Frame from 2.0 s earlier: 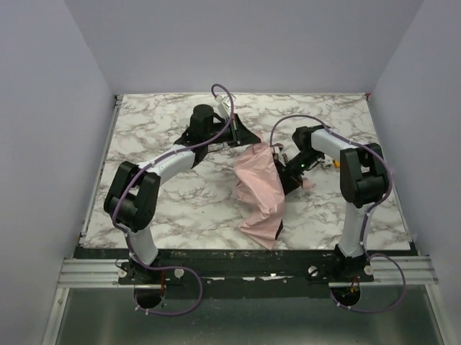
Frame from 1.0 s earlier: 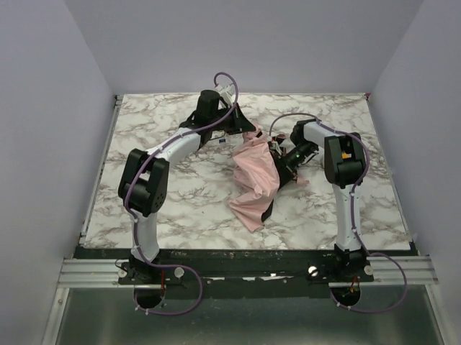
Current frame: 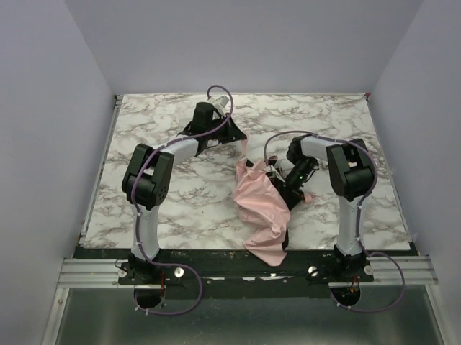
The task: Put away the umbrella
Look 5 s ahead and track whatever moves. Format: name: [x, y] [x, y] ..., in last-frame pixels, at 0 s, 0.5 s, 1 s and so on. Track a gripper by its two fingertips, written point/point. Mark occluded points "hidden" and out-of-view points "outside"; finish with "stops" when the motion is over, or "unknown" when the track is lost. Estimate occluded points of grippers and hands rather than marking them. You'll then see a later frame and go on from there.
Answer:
pink folding umbrella: [266, 204] [268, 206] [269, 205] [269, 204] [268, 203] [263, 200] [259, 196] [257, 197] stops
robot's left gripper: [246, 135]/[246, 135] [246, 136]/[246, 136] [242, 133]/[242, 133] [245, 132]/[245, 132] [255, 123]/[255, 123] [247, 132]/[250, 132] [231, 118]/[246, 120] [218, 117]/[235, 119] [225, 147]/[239, 147] [220, 149]/[234, 150] [215, 153]/[230, 153]
robot's right gripper: [284, 212]/[284, 211] [286, 207]/[285, 206] [284, 204]/[283, 202] [282, 204]/[281, 202] [281, 204]/[280, 202] [275, 199]/[274, 198] [273, 198]/[272, 197] [271, 201]/[271, 200] stops

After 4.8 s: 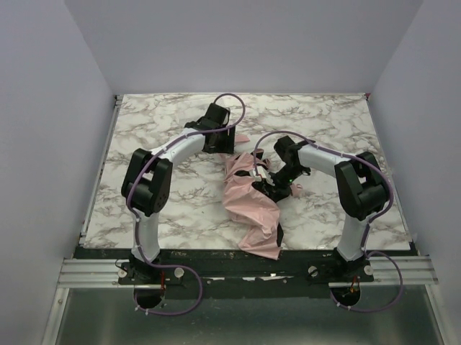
robot's left gripper: [217, 150]/[232, 151] [226, 153]/[235, 152] [223, 158]/[233, 155] [214, 158]/[228, 154] [213, 161]/[223, 154] [224, 161]/[228, 159] [244, 146]/[245, 146] [253, 121]/[255, 120] [229, 106]/[243, 106] [200, 122]/[213, 131] [234, 205]/[234, 217]

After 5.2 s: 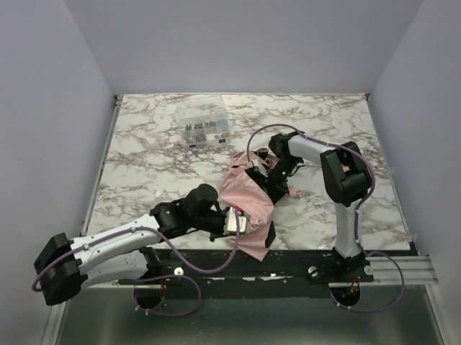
pink folding umbrella: [253, 197] [255, 192] [257, 188] [259, 183] [260, 189] [261, 193] [263, 192] [266, 189] [267, 189] [265, 189] [271, 186]
robot's left gripper: [241, 234]/[241, 234] [252, 243]/[252, 243] [250, 211]/[250, 211] [254, 199]/[254, 200] [259, 193]/[263, 207] [245, 177]/[250, 205] [248, 189]/[248, 213] [255, 185]/[253, 200] [256, 194]/[255, 199] [256, 194]/[255, 199] [261, 195]/[261, 199]
robot's right gripper: [271, 204]/[271, 203] [272, 204]/[272, 203] [275, 207]/[275, 206] [278, 207]/[277, 206] [278, 206]/[278, 205] [281, 211]/[281, 210] [281, 211]/[281, 210] [286, 211]/[286, 210] [286, 205]/[285, 200] [294, 182]/[294, 174] [291, 196]/[288, 174]

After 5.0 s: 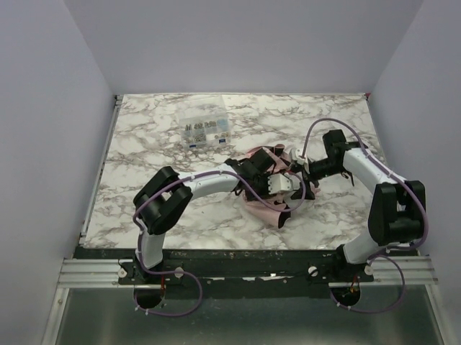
pink folding umbrella: [271, 186] [272, 184] [271, 182] [267, 178] [265, 175] stops
robot's left gripper: [261, 195]/[261, 199] [263, 194]/[264, 199] [264, 194]/[265, 198] [264, 194]/[265, 198] [262, 189]/[266, 199] [260, 186]/[266, 199] [262, 187]/[266, 197] [259, 186]/[265, 195] [258, 184]/[266, 193] [258, 184]/[264, 192] [256, 185]/[260, 188]
robot's right gripper: [291, 196]/[288, 174] [289, 196]/[289, 172] [301, 196]/[300, 194] [277, 211]/[277, 211] [272, 197]/[272, 197] [271, 196]/[271, 196] [272, 197]/[272, 197] [270, 197]/[270, 197] [268, 193]/[268, 193] [267, 190]/[267, 189] [271, 193]/[272, 188]

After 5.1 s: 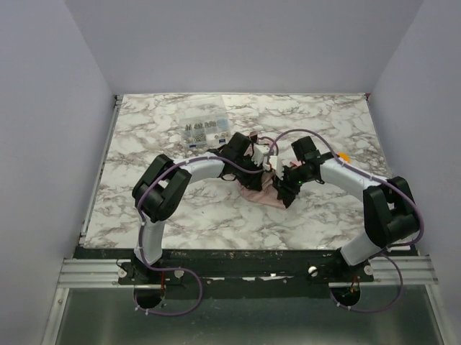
pink folding umbrella: [264, 174] [265, 178] [265, 178] [265, 177] [264, 177] [264, 176] [273, 181] [276, 184] [277, 184] stops
robot's left gripper: [257, 186]/[261, 190] [260, 191]/[262, 195] [261, 193]/[263, 197] [262, 194]/[264, 198] [258, 188]/[266, 204] [251, 178]/[262, 197] [264, 192]/[277, 213] [272, 189]/[285, 210] [281, 204]/[282, 207] stops
robot's right gripper: [277, 197]/[279, 188] [296, 191]/[297, 169] [285, 201]/[285, 176] [273, 201]/[267, 179] [268, 192]/[266, 186] [276, 196]/[274, 190] [288, 203]/[286, 196] [289, 205]/[286, 199] [291, 209]/[287, 198] [308, 208]/[300, 183] [285, 216]/[278, 193]

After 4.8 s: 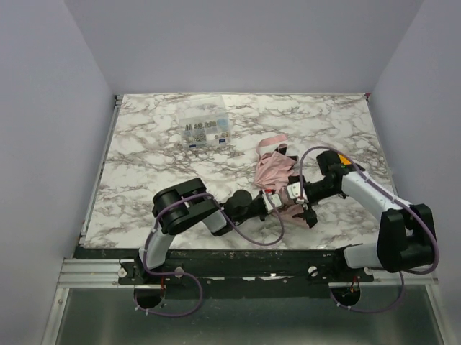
pink folding umbrella: [279, 184] [276, 177] [275, 176] [276, 177] [280, 179] [281, 180] [285, 184] [287, 188] [287, 190] [285, 191] [282, 188]
robot's left gripper: [282, 205]/[283, 205] [280, 205]/[280, 205] [264, 202]/[270, 225] [259, 189]/[268, 212] [264, 172]/[274, 180] [267, 180]/[270, 181] [277, 196]/[278, 196] [279, 201]/[281, 201] stops
robot's right gripper: [292, 215]/[284, 191] [280, 204]/[278, 197] [279, 199]/[278, 195] [284, 201]/[282, 197] [285, 202]/[283, 198] [285, 203]/[283, 199] [286, 205]/[285, 201] [291, 215]/[286, 201] [293, 214]/[287, 196] [293, 213]/[287, 190] [288, 210]/[280, 188]

